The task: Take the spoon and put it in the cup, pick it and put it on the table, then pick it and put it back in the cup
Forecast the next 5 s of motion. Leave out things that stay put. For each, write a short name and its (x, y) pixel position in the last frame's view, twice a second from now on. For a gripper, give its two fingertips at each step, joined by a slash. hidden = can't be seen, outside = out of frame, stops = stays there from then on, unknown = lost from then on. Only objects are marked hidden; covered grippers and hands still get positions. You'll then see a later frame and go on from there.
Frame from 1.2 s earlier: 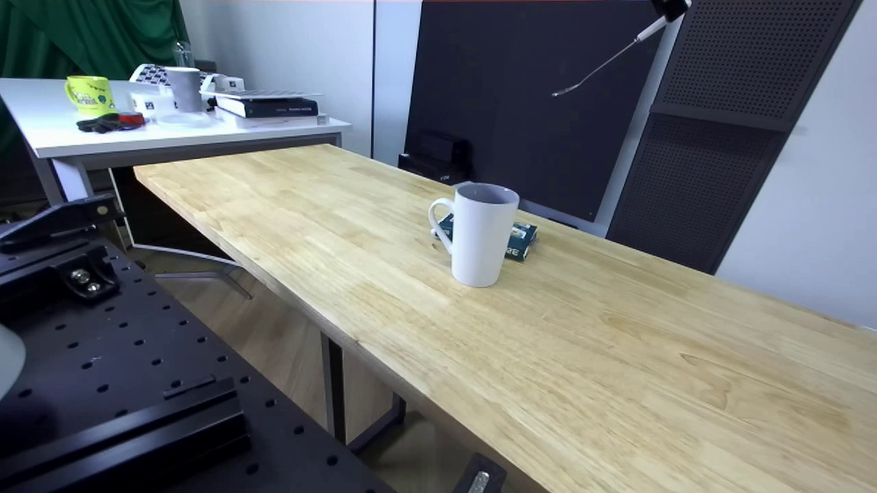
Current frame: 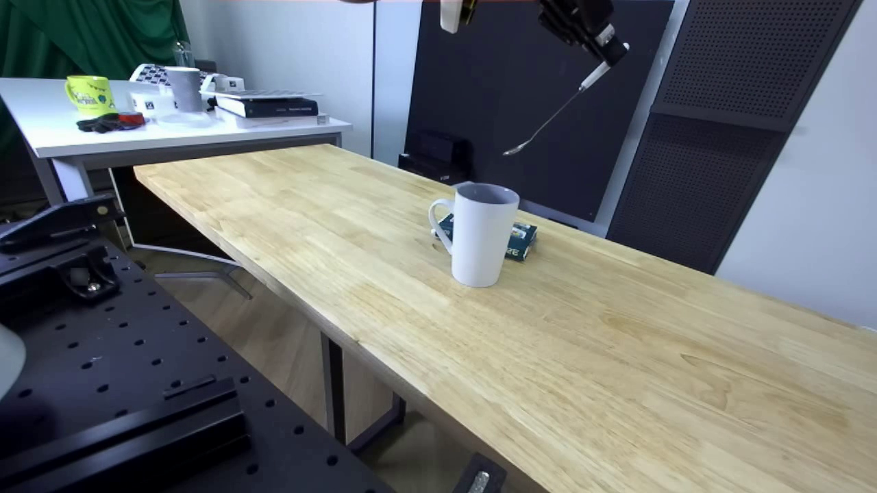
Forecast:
metal spoon with white handle: (566, 104) (540, 134) (522, 149) (522, 146) (505, 143) (500, 151) (508, 153) (521, 155) (523, 173) (504, 206) (496, 218)
black two-finger gripper: (608, 59)/(618, 58) (578, 94)/(588, 94) (558, 111)/(567, 112) (552, 105)/(560, 107) (528, 105)/(535, 108) (521, 113)/(529, 115) (526, 110)/(533, 112) (540, 112)/(548, 115) (545, 131)/(552, 135) (547, 146)/(560, 151) (558, 126)/(586, 134)

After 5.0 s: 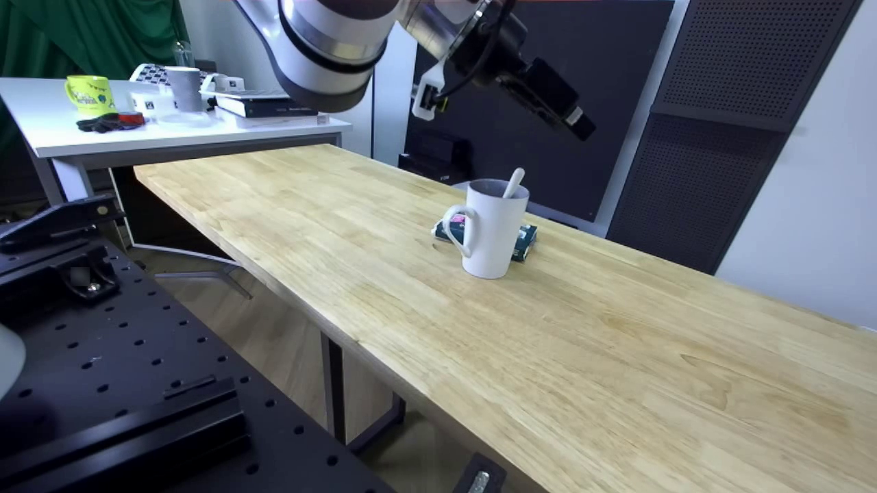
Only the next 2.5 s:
black two-finger gripper: (558, 126)/(586, 134) (550, 102)/(589, 105) (494, 83)/(543, 85) (435, 65)/(493, 66) (407, 46)/(472, 53) (408, 26)/(477, 45)

